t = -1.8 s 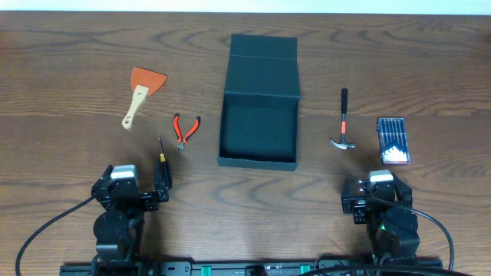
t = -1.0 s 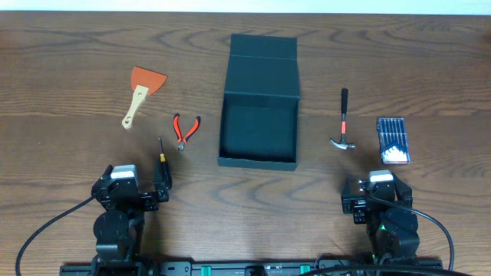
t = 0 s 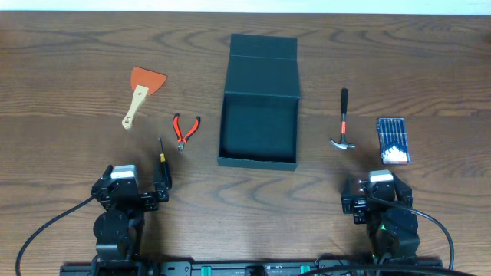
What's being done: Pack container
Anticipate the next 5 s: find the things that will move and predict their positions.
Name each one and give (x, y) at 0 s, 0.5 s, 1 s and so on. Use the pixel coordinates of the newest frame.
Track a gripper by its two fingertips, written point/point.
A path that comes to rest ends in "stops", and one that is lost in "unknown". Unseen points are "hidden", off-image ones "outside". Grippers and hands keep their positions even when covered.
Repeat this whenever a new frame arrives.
robot's right gripper: (349, 179)/(392, 174) (349, 179)/(392, 174) (345, 172)/(387, 166) (355, 145)/(398, 148) (355, 84)/(403, 85) (344, 78)/(388, 78) (342, 98)/(384, 103) (337, 115)/(377, 122) (335, 121)/(373, 122) (343, 116)/(381, 118) (336, 126)/(372, 129)

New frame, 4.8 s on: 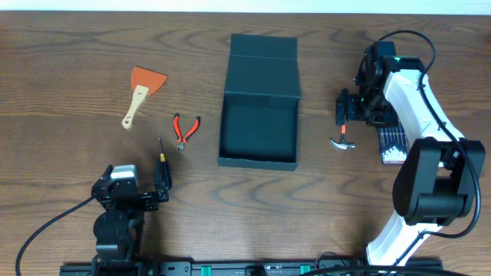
robot's right gripper: (339, 123)/(375, 126) (333, 133)/(368, 137) (327, 149)/(361, 151) (326, 148)/(360, 149) (327, 142)/(361, 145) (326, 137)/(360, 143) (328, 136)/(361, 140) (327, 137)/(360, 143) (326, 136)/(359, 145) (327, 139)/(358, 147) (329, 141)/(355, 148)

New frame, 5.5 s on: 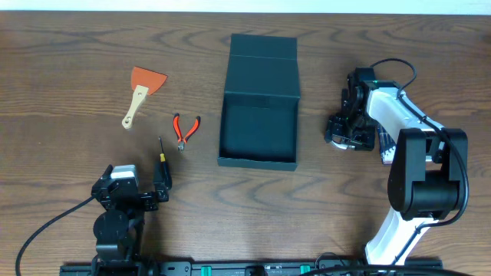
small claw hammer with black and orange handle: (344, 119) (344, 119) (344, 119) (344, 118) (345, 113) (347, 103) (349, 93) (334, 80) (313, 67) (292, 70) (271, 84)
robot's right gripper: (329, 141)/(355, 148) (330, 141)/(355, 148) (331, 141)/(354, 147) (331, 140)/(354, 146) (332, 139)/(354, 145) (334, 133)/(356, 139) (336, 118)/(359, 123) (337, 91)/(362, 96) (311, 88)/(336, 88) (279, 104)/(304, 98) (273, 117)/(296, 108)

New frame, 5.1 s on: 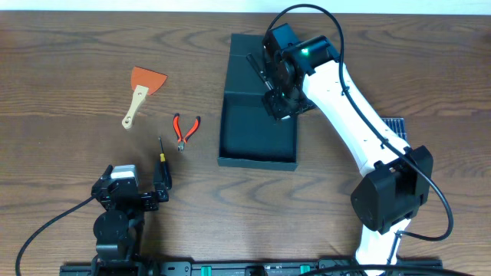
small claw hammer with black and orange handle: (266, 87) (262, 100) (257, 114) (258, 123) (257, 126) (257, 126) (256, 128) (257, 129) (258, 135) stops
robot's right gripper: (273, 118)/(296, 108) (272, 121)/(294, 109) (268, 143)/(288, 130) (270, 154)/(289, 141) (268, 153)/(287, 140) (266, 153)/(286, 141) (266, 153)/(285, 141) (267, 156)/(286, 144) (264, 158)/(289, 143) (260, 155)/(283, 141) (254, 109)/(280, 98)

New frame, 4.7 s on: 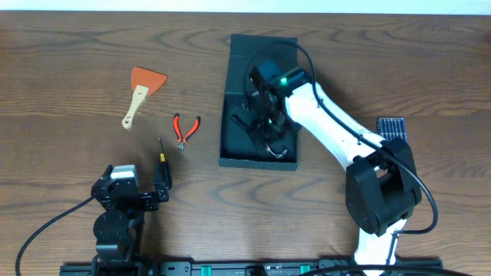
robot's right gripper: (255, 146)/(278, 133) (285, 93)/(316, 85) (371, 86)/(408, 91) (381, 124)/(417, 130) (373, 142)/(408, 147) (375, 134)/(409, 134) (385, 135)/(420, 137) (377, 142)/(410, 144) stops

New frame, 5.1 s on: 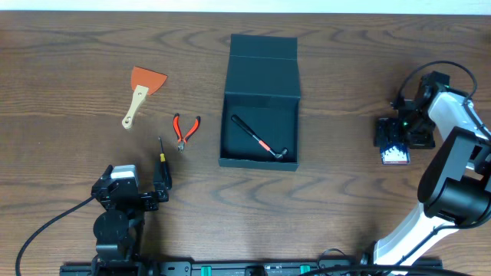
blue precision screwdriver set case: (393, 140) (393, 140) (392, 140) (392, 140) (392, 140) (390, 139) (387, 135) (390, 116) (361, 83) (298, 87) (257, 108)
robot's right gripper: (376, 144)/(410, 146) (375, 145)/(409, 147) (377, 145)/(407, 147) (379, 145)/(406, 148) (380, 145)/(404, 147) (377, 144)/(401, 146) (376, 139)/(400, 141) (378, 119)/(404, 121) (346, 90)/(372, 85) (285, 99)/(308, 87) (251, 120)/(271, 103)

